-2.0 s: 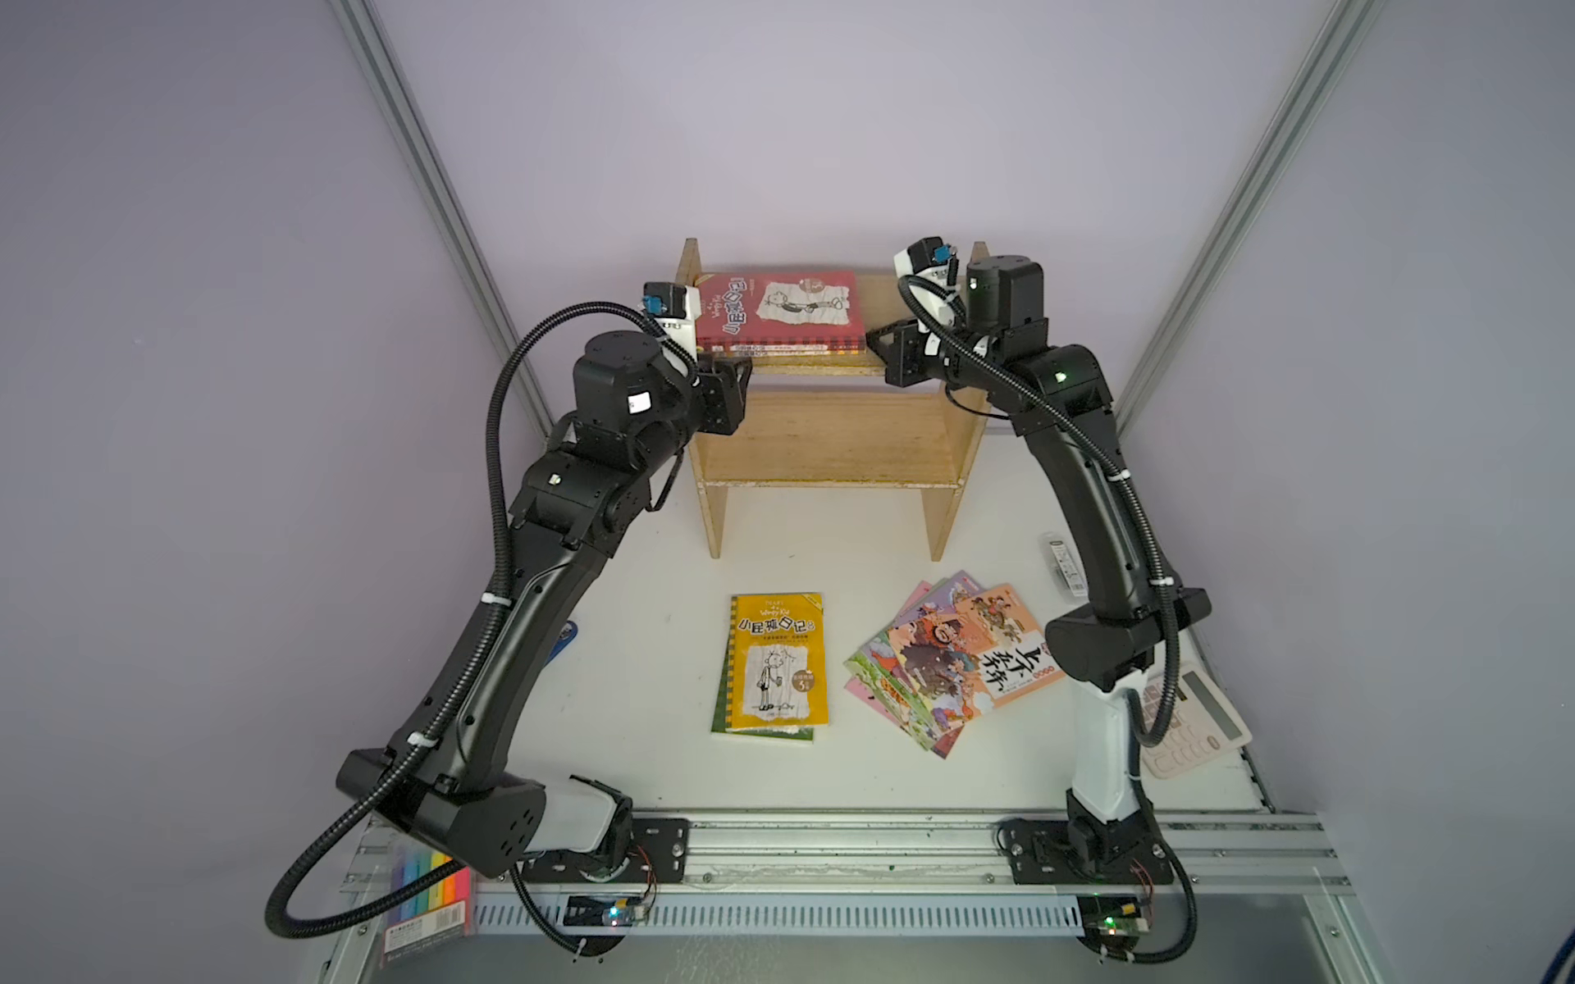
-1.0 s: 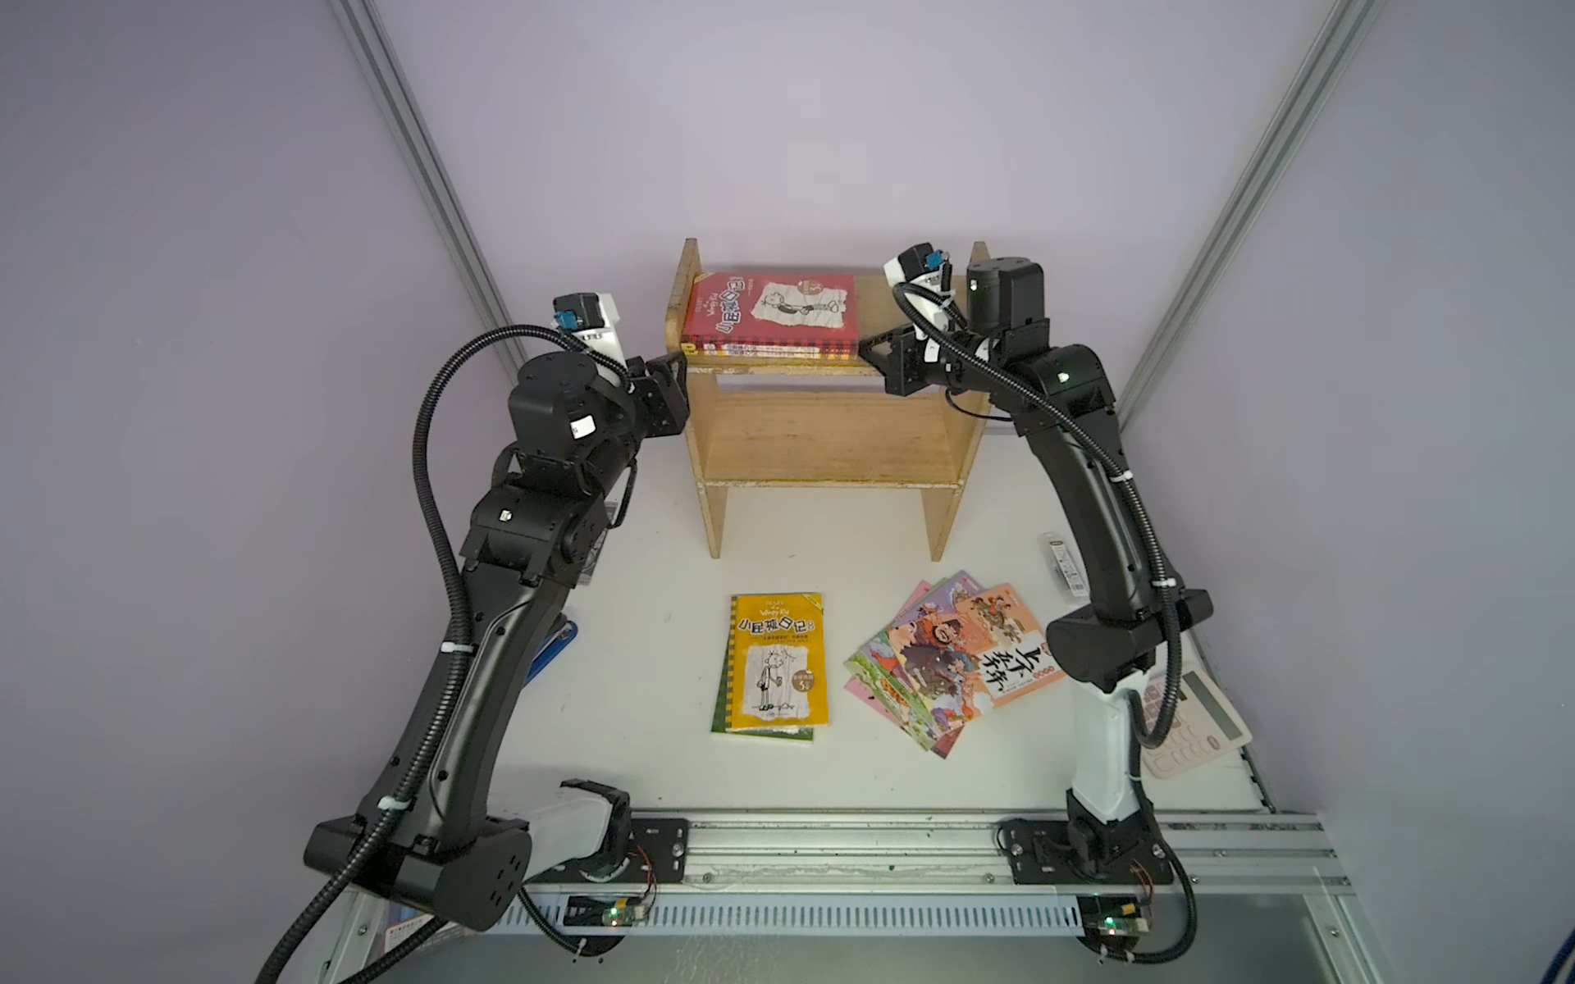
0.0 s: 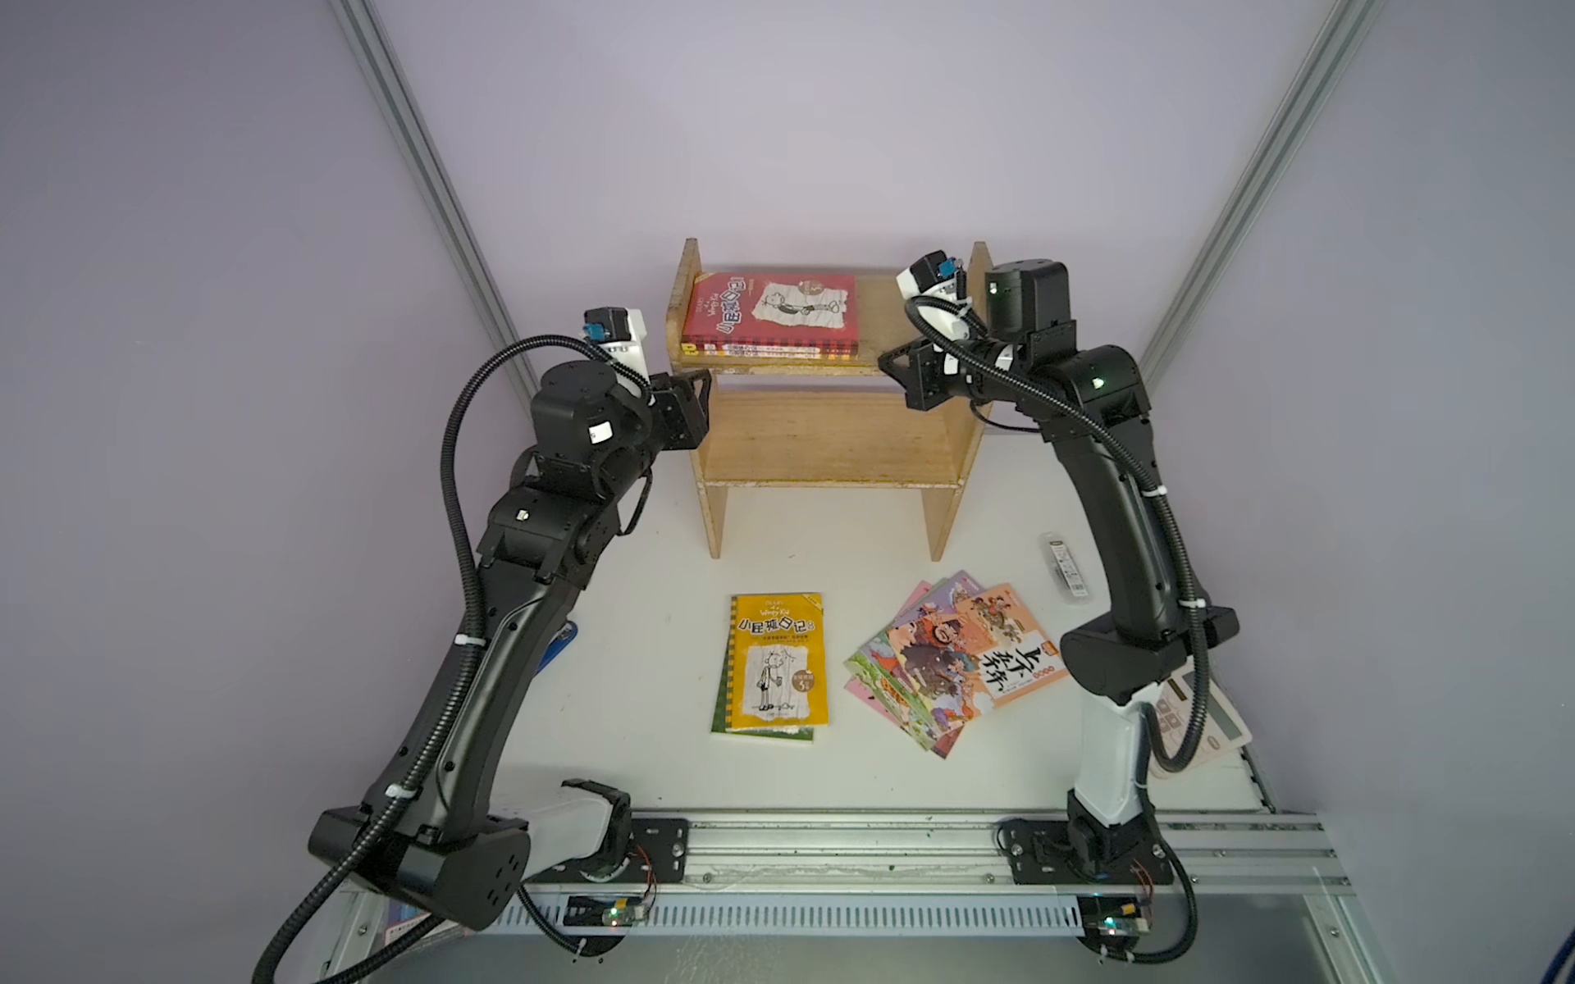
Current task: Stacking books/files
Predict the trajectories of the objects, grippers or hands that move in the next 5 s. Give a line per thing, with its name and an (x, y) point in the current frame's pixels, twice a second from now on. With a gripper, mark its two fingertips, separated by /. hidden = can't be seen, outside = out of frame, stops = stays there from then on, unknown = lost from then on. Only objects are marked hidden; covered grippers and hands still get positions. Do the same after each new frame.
yellow book: (778, 659) (778, 659) (778, 659) (778, 659) (778, 659) (778, 659) (765, 662) (760, 659) (760, 657) (768, 637) (775, 613)
robot's left gripper: (669, 378)/(707, 375) (665, 458)/(712, 453) (672, 560)/(723, 552) (709, 619)/(759, 607) (714, 650)/(764, 633) (720, 656)/(768, 636) (719, 661)/(764, 640) (713, 661)/(741, 646) (716, 650)/(743, 636) (739, 622)/(742, 620) (741, 593)/(748, 590)
robot's right gripper: (881, 363)/(883, 362) (874, 401)/(885, 394) (877, 522)/(903, 510) (837, 599)/(868, 584) (824, 631)/(857, 623) (805, 640)/(828, 634) (787, 638)/(805, 632) (775, 634)/(792, 627) (773, 633)/(791, 626) (775, 628)/(795, 619) (787, 600)/(813, 580)

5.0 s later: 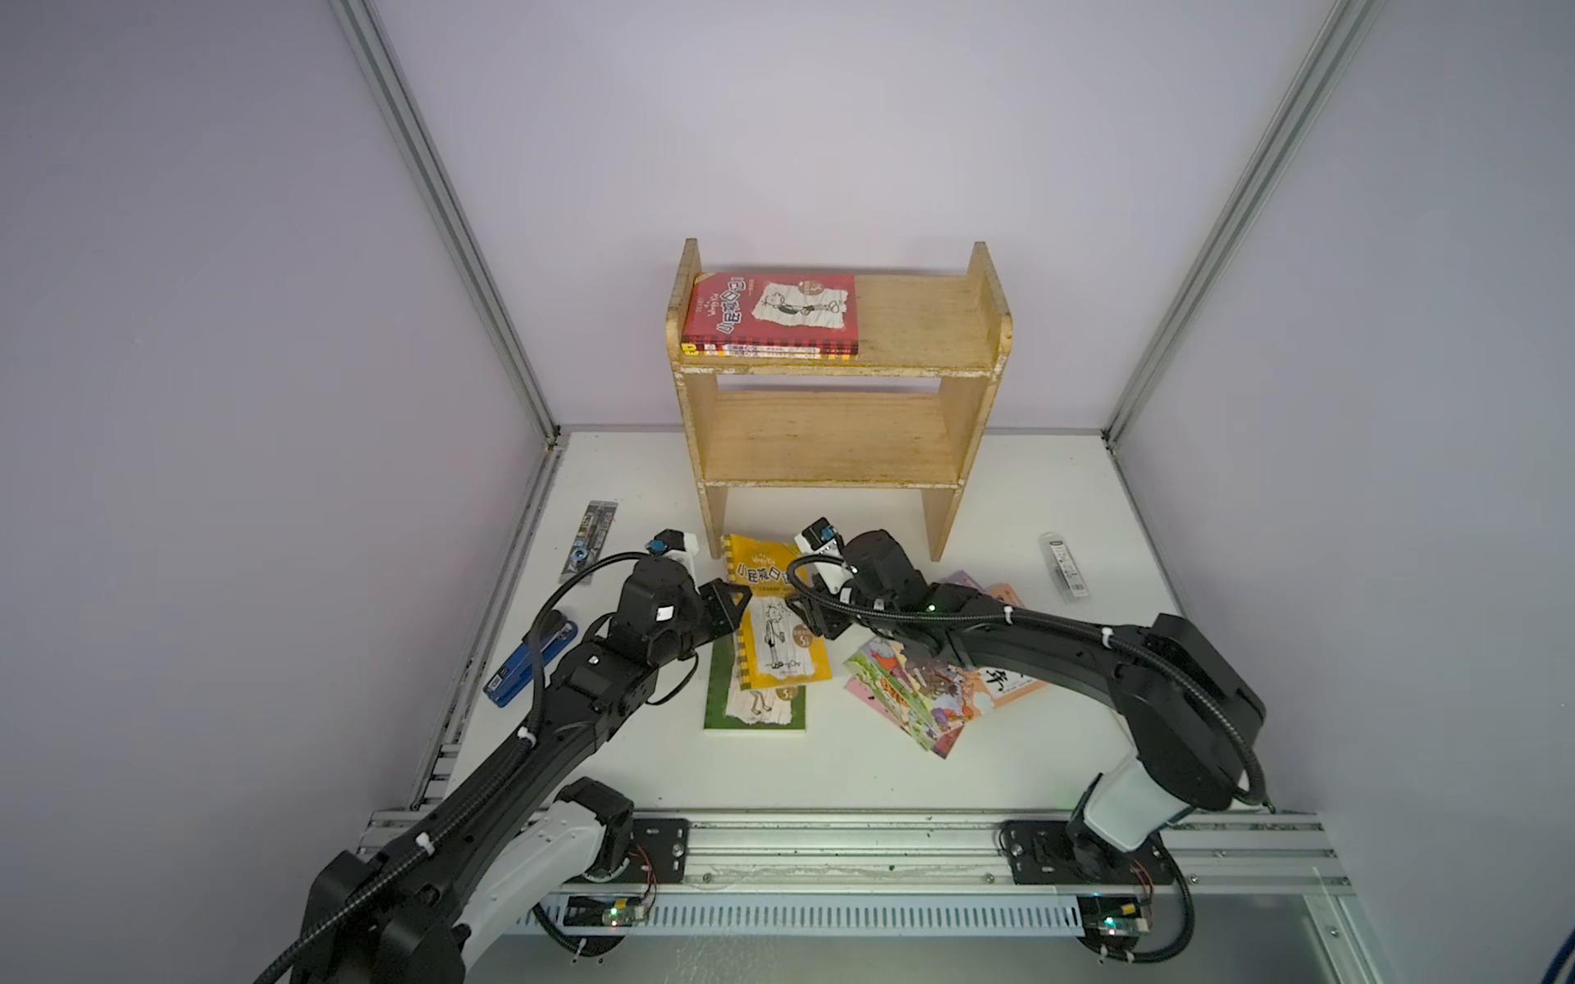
yellow book: (775, 613) (736, 576) (719, 563) (708, 549) (704, 536) (706, 520) (707, 504) (709, 479) (711, 413) (737, 353) (762, 305)
robot's left gripper: (741, 593)/(748, 590) (699, 565)/(707, 561) (688, 558)/(696, 552) (680, 548)/(688, 541) (678, 545)/(684, 538) (675, 541)/(681, 534) (619, 551)/(667, 506) (537, 599)/(594, 547) (579, 585)/(642, 545) (650, 557)/(709, 532) (654, 554)/(712, 529)
robot's right gripper: (787, 600)/(813, 580) (800, 562)/(829, 533) (755, 614)/(782, 580) (724, 630)/(745, 599) (721, 598)/(741, 575) (730, 582)/(733, 578) (742, 569)/(746, 559) (764, 526)/(766, 514) (784, 470)/(788, 457) (799, 407)/(803, 394) (824, 347)/(827, 335)

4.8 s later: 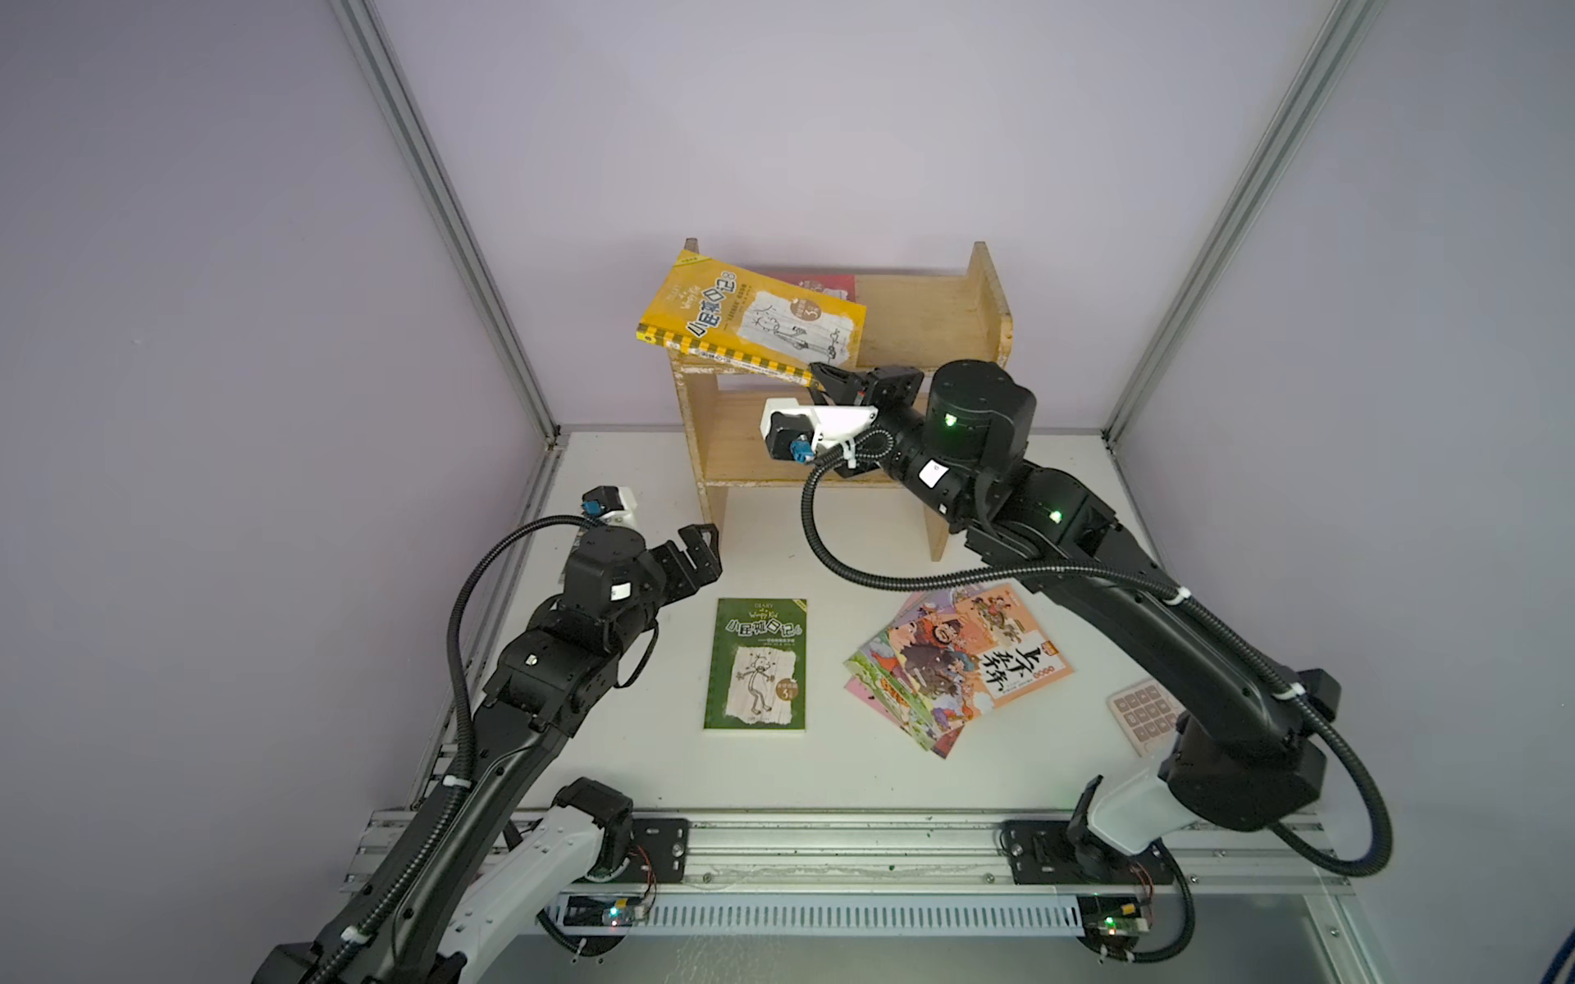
yellow book: (753, 317) (775, 288) (781, 291) stops
robot's right gripper: (814, 375)/(818, 362) (827, 332)/(830, 320) (838, 332)/(841, 320) (835, 336)/(837, 325) (828, 344)/(836, 307) (838, 372)/(848, 319) (834, 378)/(862, 328) (838, 356)/(879, 312) (845, 348)/(889, 307) (856, 344)/(900, 306) (866, 338)/(910, 307)

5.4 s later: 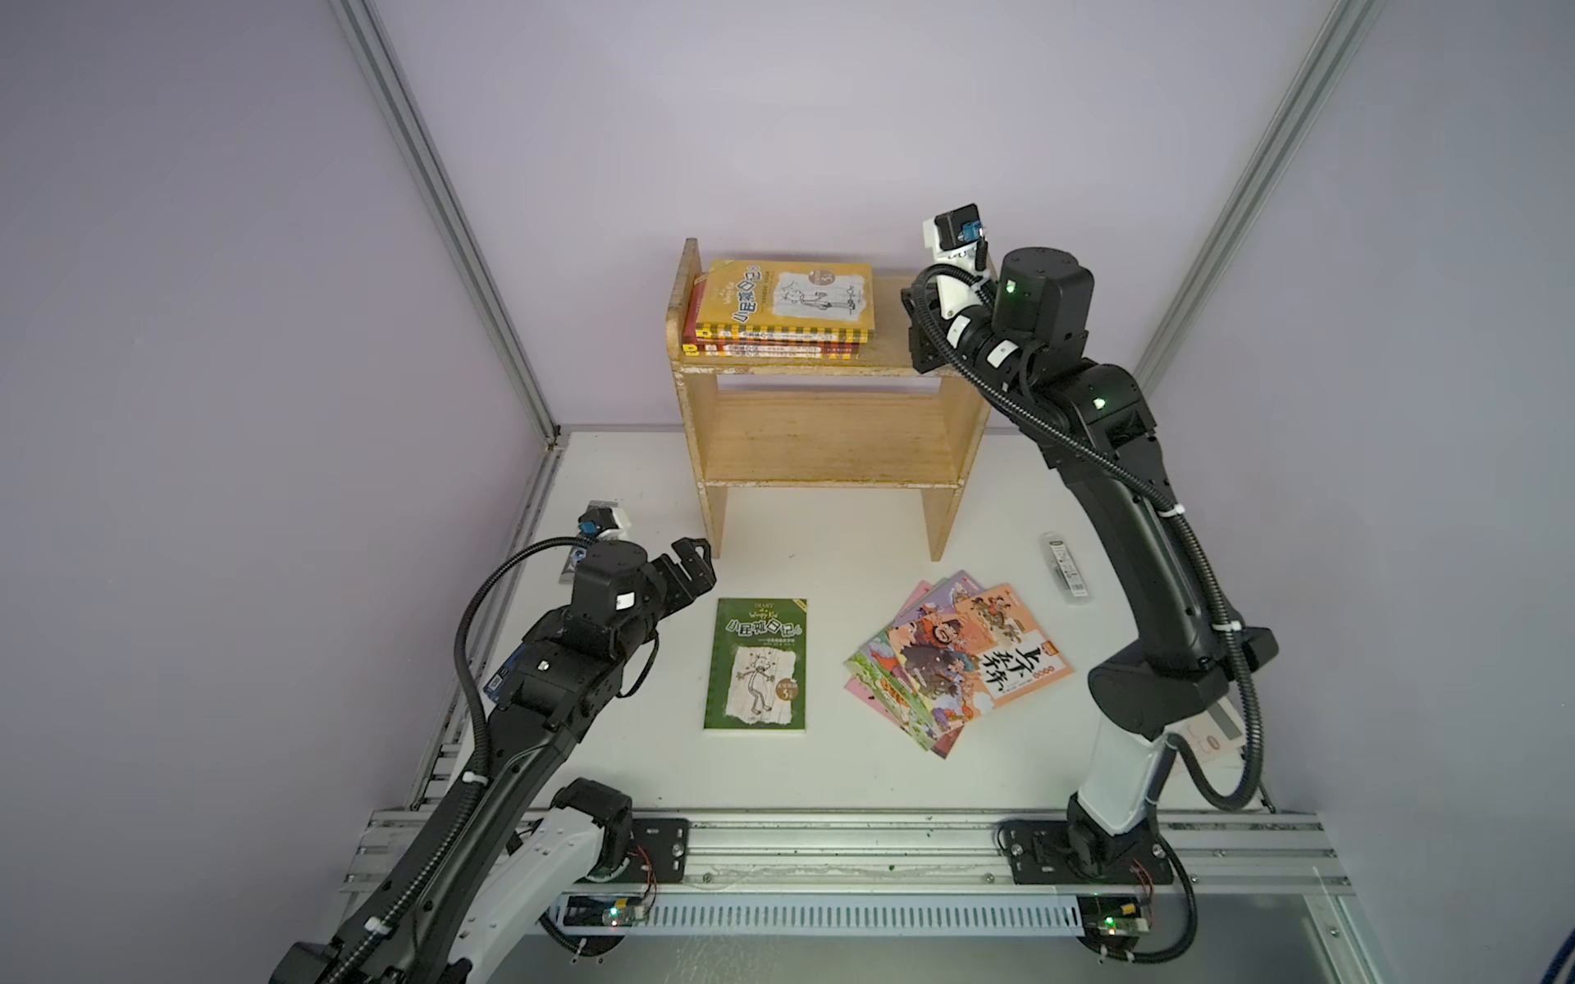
robot's left gripper: (651, 574)/(706, 544) (646, 577)/(701, 547) (640, 578)/(696, 547) (640, 579)/(695, 547) (640, 581)/(695, 549) (644, 591)/(699, 558) (650, 604)/(703, 571) (681, 606)/(735, 578) (756, 583)/(812, 571) (787, 572)/(841, 565) (784, 571)/(838, 567)
robot's right gripper: (905, 293)/(913, 290) (888, 302)/(889, 302) (874, 309)/(876, 308) (863, 307)/(864, 306) (863, 305)/(869, 302) (890, 312)/(906, 302) (916, 424)/(937, 409) (922, 543)/(947, 537) (960, 602)/(989, 614) (966, 658)/(1008, 677) (957, 680)/(1000, 707)

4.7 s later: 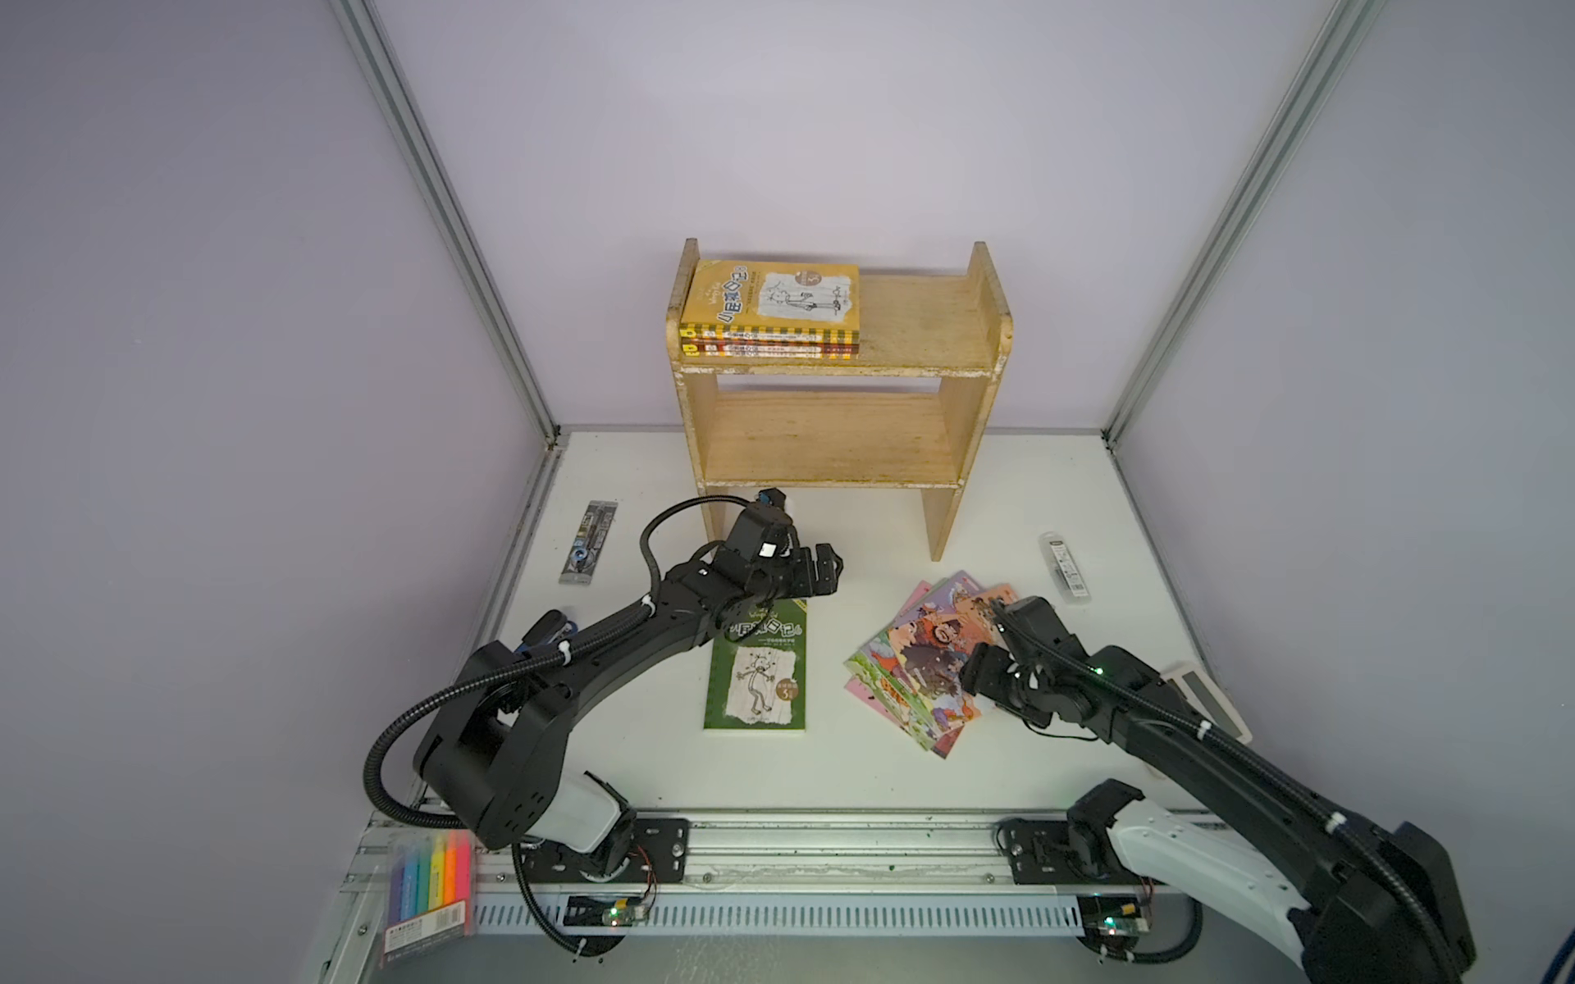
orange illustrated book: (979, 652) (979, 652) (979, 652) (970, 637) (967, 633) (965, 628) (967, 625) (967, 625) (936, 629) (882, 622) (838, 601)
robot's left gripper: (786, 569)/(840, 564) (780, 572)/(834, 567) (774, 569)/(828, 564) (773, 568)/(826, 562) (819, 561)/(867, 561) (872, 606)/(913, 612) (877, 617)/(906, 620) (894, 620)/(904, 620) (874, 621)/(877, 621) (816, 630)/(819, 629) (771, 619)/(775, 618)
robot's right gripper: (961, 676)/(1005, 698) (960, 683)/(1003, 713) (961, 681)/(999, 712) (963, 668)/(997, 696) (976, 670)/(998, 689) (986, 669)/(994, 675) (987, 672)/(993, 678) (986, 671)/(993, 676) (964, 645)/(991, 661) (911, 612)/(940, 620) (854, 624)/(882, 613)

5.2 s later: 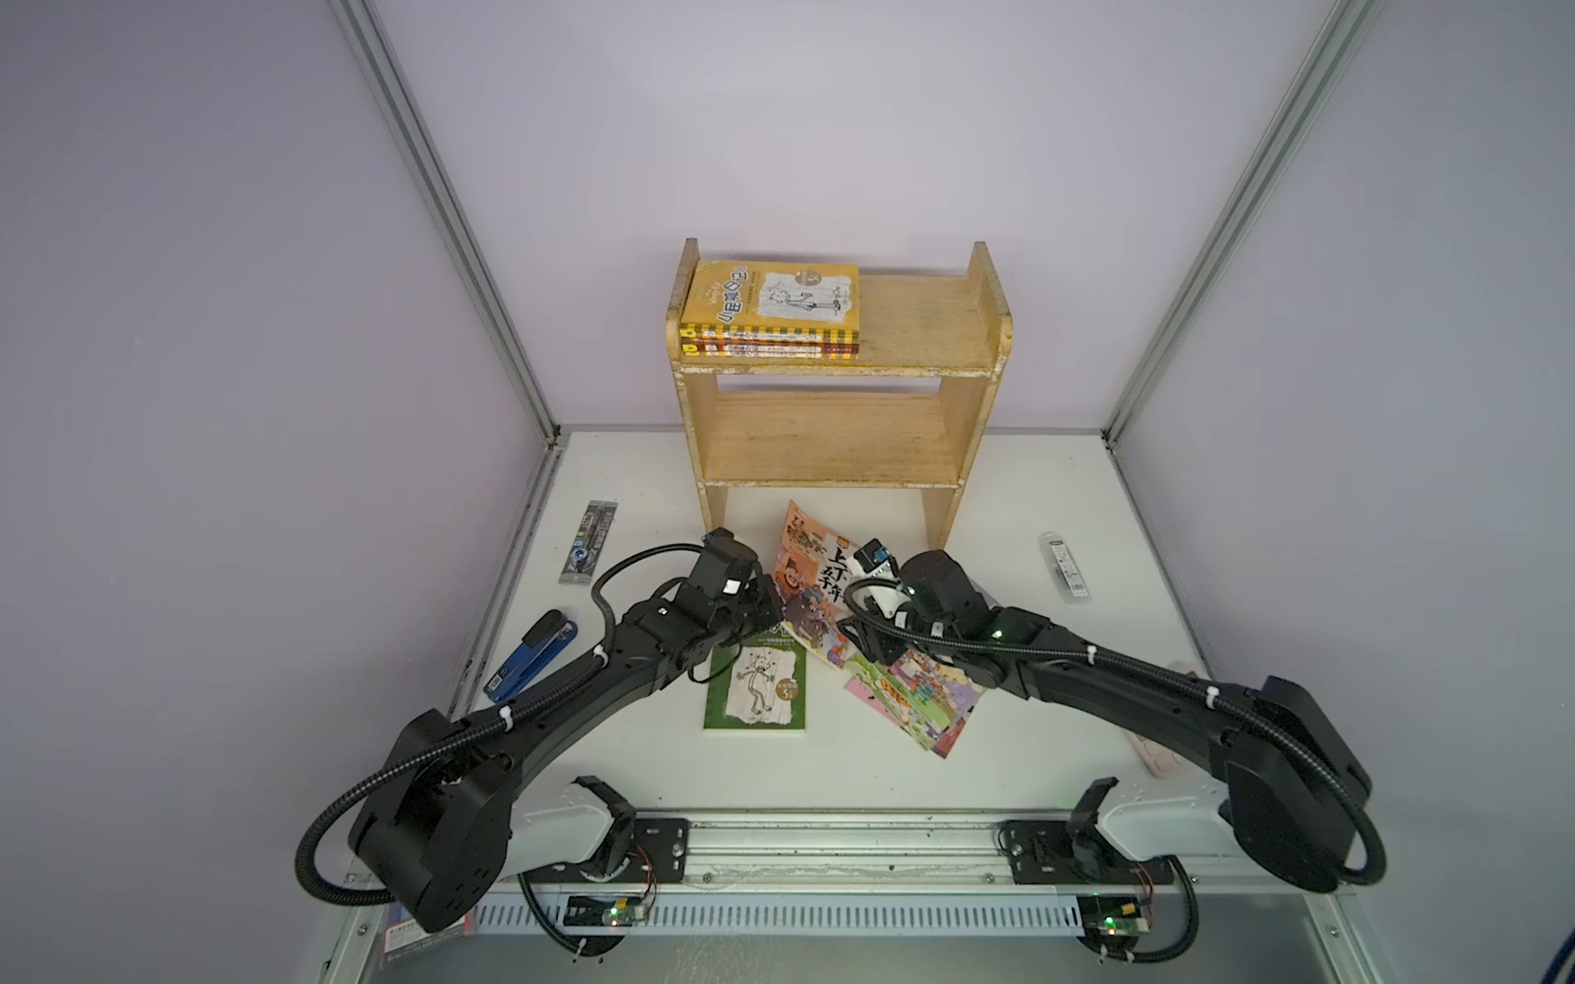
orange illustrated book: (824, 590) (814, 576) (805, 568) (798, 564) (778, 553) (785, 566) (795, 590) (780, 581) (763, 585) (763, 567) (788, 516)
robot's left gripper: (777, 603)/(780, 602) (783, 595)/(786, 593) (781, 585)/(784, 583) (781, 577)/(784, 575) (760, 587)/(790, 567) (714, 578)/(748, 545) (737, 573)/(761, 547) (745, 575)/(753, 566) (742, 572)/(744, 569) (719, 574)/(722, 572) (738, 523)/(741, 522)
robot's right gripper: (837, 627)/(863, 605) (785, 637)/(810, 605) (785, 603)/(811, 578) (784, 591)/(802, 576) (791, 582)/(793, 579) (803, 601)/(805, 598) (793, 618)/(795, 615) (793, 619)/(794, 616) (786, 654)/(812, 599) (860, 614)/(908, 584) (889, 605)/(941, 586)

